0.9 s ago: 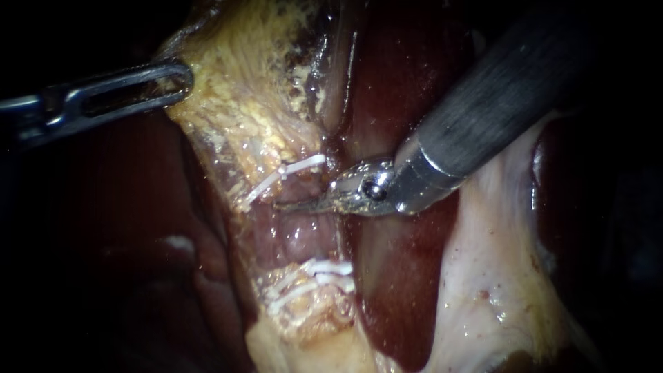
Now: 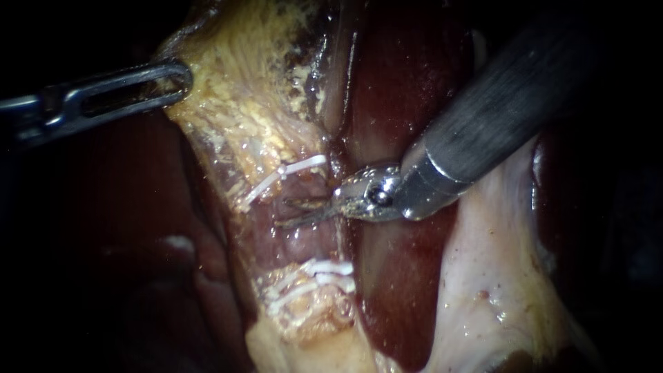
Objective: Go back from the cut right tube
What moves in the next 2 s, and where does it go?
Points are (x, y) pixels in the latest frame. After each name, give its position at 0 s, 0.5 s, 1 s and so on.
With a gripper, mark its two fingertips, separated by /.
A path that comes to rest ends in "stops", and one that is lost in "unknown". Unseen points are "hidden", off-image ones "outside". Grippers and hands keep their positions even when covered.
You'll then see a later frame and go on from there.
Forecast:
yellowish gallbladder tissue: (259, 88) (259, 88) (259, 88) (263, 89) (278, 93)
left gripper: (192, 77)/(187, 88) (191, 77)/(187, 88) (190, 78)/(186, 89) (200, 83)/(195, 95) (232, 100)/(227, 113)
right gripper: (283, 203)/(277, 226) (306, 206)/(298, 245) (357, 215)/(365, 267) (394, 186)/(406, 244) (394, 177)/(404, 235)

